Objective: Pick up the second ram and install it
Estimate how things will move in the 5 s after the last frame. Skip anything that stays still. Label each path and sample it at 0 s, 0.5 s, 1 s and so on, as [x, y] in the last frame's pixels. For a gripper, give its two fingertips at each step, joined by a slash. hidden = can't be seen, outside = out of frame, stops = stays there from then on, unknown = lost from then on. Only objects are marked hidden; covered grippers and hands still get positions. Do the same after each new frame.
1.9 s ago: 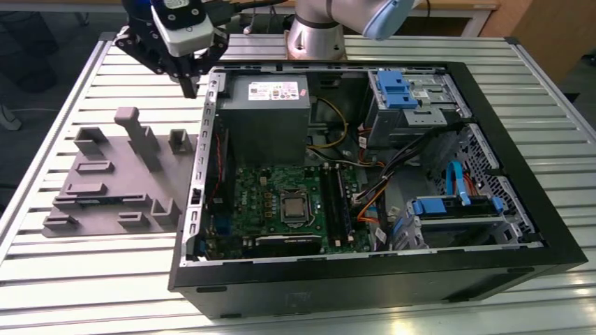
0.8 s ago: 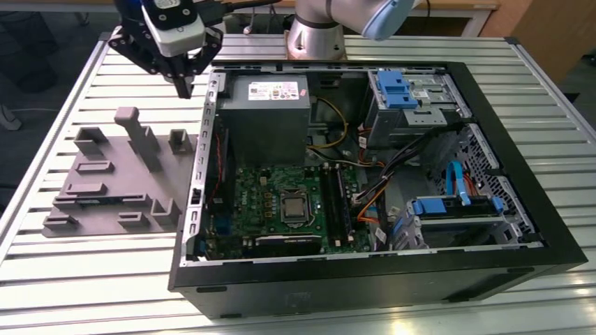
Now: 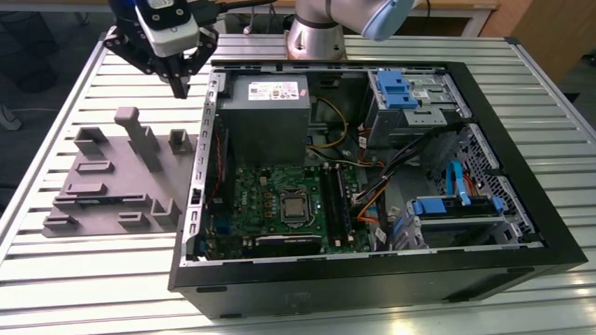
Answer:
gripper: [182, 96]/[182, 96] [180, 96]/[179, 96] [177, 96]/[177, 96] [174, 96]/[174, 96] [156, 96]/[155, 96] [147, 97]/[146, 97] [138, 97]/[137, 97] [130, 97]/[130, 97] stops

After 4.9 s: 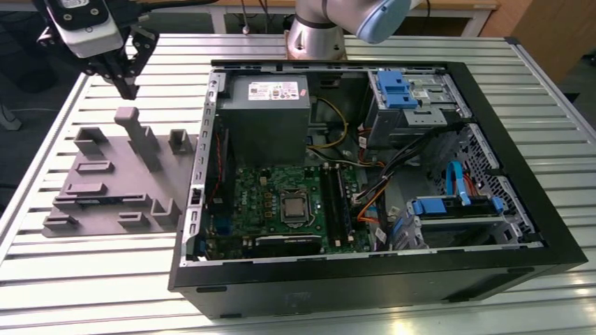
gripper: [131, 97]/[131, 97] [130, 97]/[129, 97] [129, 97]/[129, 97] [126, 97]/[126, 97] [124, 98]/[123, 98] [123, 99]/[122, 99] [120, 100]/[120, 100] [114, 100]/[113, 100] [108, 100]/[107, 100] [101, 101]/[101, 101] [94, 101]/[93, 101]

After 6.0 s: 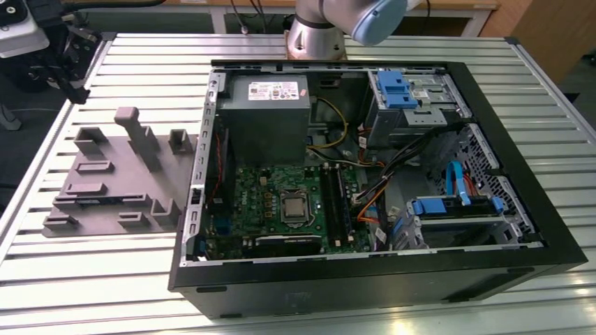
gripper: [80, 101]/[80, 101] [74, 101]/[73, 101] [68, 101]/[67, 101] stops

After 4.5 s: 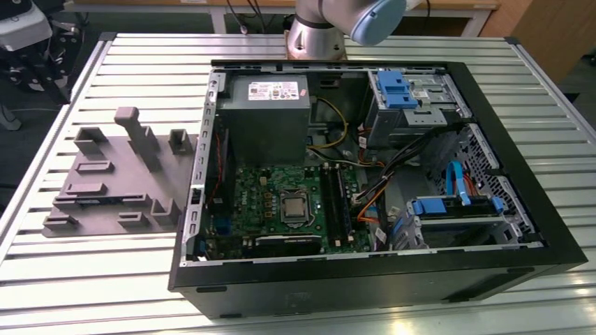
gripper: [64, 102]/[64, 102] [63, 102]/[63, 102] [63, 102]/[62, 102] [62, 102]/[62, 102] [61, 102]/[61, 103] [59, 104]/[59, 104] [57, 106]/[57, 106] [57, 109]/[56, 109] stops

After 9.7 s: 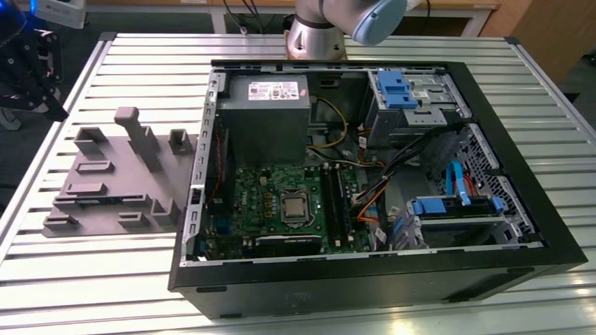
gripper: [58, 120]/[58, 120] [58, 120]/[58, 120] [59, 121]/[59, 121] [59, 124]/[59, 124] [60, 126]/[60, 127] [65, 127]/[61, 134] [69, 131]/[64, 140] [70, 135]/[64, 146] [70, 139]/[64, 151] [72, 143]/[65, 155] [74, 149]/[68, 161]

